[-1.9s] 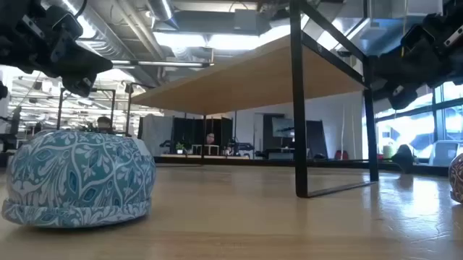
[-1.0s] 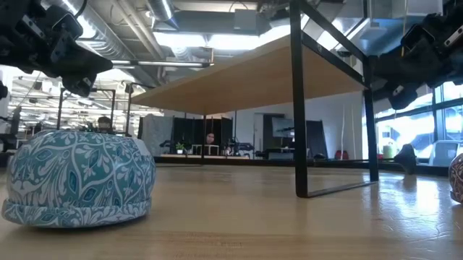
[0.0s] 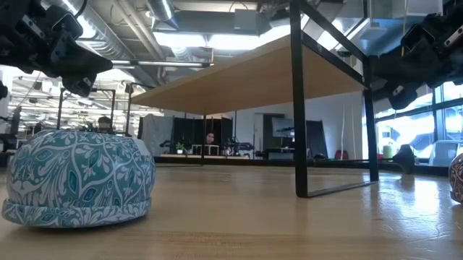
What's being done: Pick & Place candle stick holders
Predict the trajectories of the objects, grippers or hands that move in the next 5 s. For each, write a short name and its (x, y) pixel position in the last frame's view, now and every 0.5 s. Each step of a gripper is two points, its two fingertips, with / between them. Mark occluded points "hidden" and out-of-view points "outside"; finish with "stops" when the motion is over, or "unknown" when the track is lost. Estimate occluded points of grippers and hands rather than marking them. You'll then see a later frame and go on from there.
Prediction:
robot's left gripper: (110, 66)/(110, 65) (110, 66)/(110, 65) (110, 66)/(110, 65) (110, 66)/(110, 65) (112, 61)/(112, 61) outside outside outside outside outside outside
robot's right gripper: (371, 55)/(371, 55) (371, 55)/(371, 55) (371, 55)/(371, 55) (371, 55)/(371, 55) (371, 55)/(371, 55) (371, 55)/(371, 55) (371, 55)/(371, 55) (371, 55)/(371, 55) (371, 51)/(371, 51) (364, 9)/(364, 9) outside

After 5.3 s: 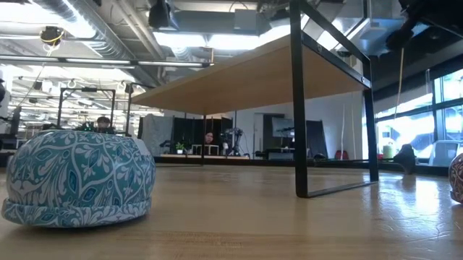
wooden shelf with black metal frame: (252, 94) (252, 94) (252, 94) (252, 94) (252, 94) (245, 97) (241, 98) (241, 99) (240, 101) (236, 105) (233, 106)
robot's left gripper: outside outside outside outside (192, 1)/(192, 0) (192, 1)/(192, 1) (192, 1)/(192, 1) (192, 1)/(192, 0) (192, 1)/(192, 1) (190, 18)/(190, 18) (158, 75)/(158, 75)
robot's right gripper: outside outside outside outside (370, 28)/(375, 32) (344, 42)/(364, 58) (333, 27)/(349, 43) (334, 45)/(350, 59) (327, 50)/(342, 63) (323, 61)/(334, 70) (320, 63)/(331, 72)

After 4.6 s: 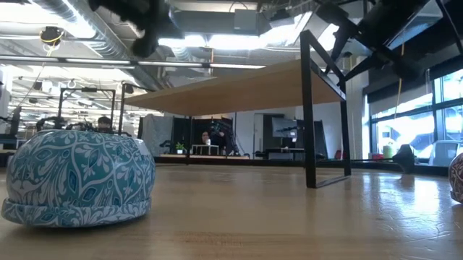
wooden shelf with black metal frame: (235, 106) (233, 106) (233, 106) (233, 106) (234, 106) (231, 106) (224, 105) (217, 103) (223, 100) (234, 96) (249, 93)
robot's left gripper: (181, 43)/(181, 43) (159, 76)/(159, 76) (161, 88)/(162, 85) (157, 99)/(159, 95) (165, 94)/(166, 89) (156, 89)/(157, 88) (141, 81)/(142, 80) (134, 87)/(135, 86) (133, 85)/(134, 83) (139, 83)/(139, 82) (147, 86)/(147, 86)
robot's right gripper: (322, 63)/(333, 72) (320, 63)/(331, 72) (320, 65)/(332, 74) (319, 65)/(331, 73) (319, 66)/(331, 74) (318, 69)/(330, 77) (313, 69)/(324, 77) (311, 69)/(323, 77) (316, 65)/(333, 76) (351, 52)/(370, 63) (358, 50)/(378, 61)

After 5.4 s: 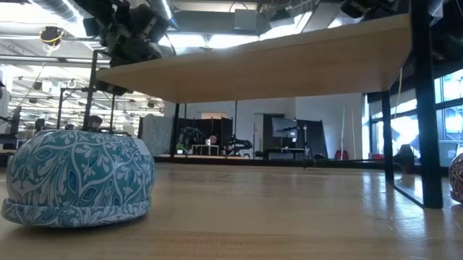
robot's left gripper: (146, 77)/(147, 76) (143, 73)/(144, 72) (141, 82)/(142, 80) (139, 86)/(145, 79) (141, 90)/(147, 82) (145, 88)/(151, 79) (143, 86)/(152, 71) (167, 76)/(167, 75) (180, 106)/(180, 106) (171, 100)/(171, 100) (158, 89)/(158, 89)
robot's right gripper: (354, 53)/(372, 64) (353, 53)/(371, 64) (353, 52)/(371, 63) (362, 50)/(382, 61) (368, 55)/(388, 64) (367, 45)/(386, 56) (372, 42)/(392, 53) (374, 8)/(392, 21) (373, 14)/(391, 27) (373, 15)/(392, 27) (395, 7)/(415, 20)

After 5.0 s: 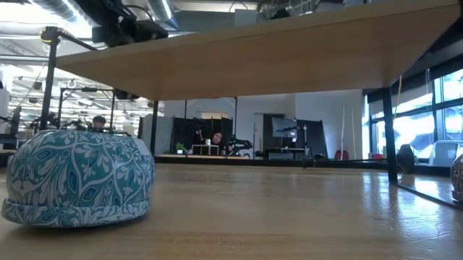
wooden shelf with black metal frame: (261, 82) (260, 79) (259, 77) (259, 77) (259, 77) (259, 77) (258, 77) (252, 79) (246, 82) stops
robot's left gripper: (158, 89)/(158, 89) (153, 83)/(153, 83) (149, 85)/(149, 85) (149, 86)/(149, 86) (150, 86)/(150, 86) (159, 88)/(159, 88) (162, 84)/(162, 84) (153, 66)/(153, 66) (119, 81)/(119, 81) (140, 99)/(140, 99) (136, 101)/(136, 101)
robot's right gripper: (395, 7)/(415, 20) outside outside outside outside outside outside outside outside outside outside

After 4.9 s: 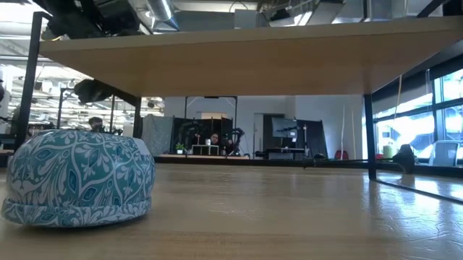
wooden shelf with black metal frame: (250, 82) (242, 83) (239, 84) (236, 84) stops
robot's left gripper: (138, 102)/(138, 102) (124, 91)/(124, 91) (123, 86)/(123, 86) (124, 85)/(124, 85) (138, 54)/(138, 54) outside outside outside outside outside outside

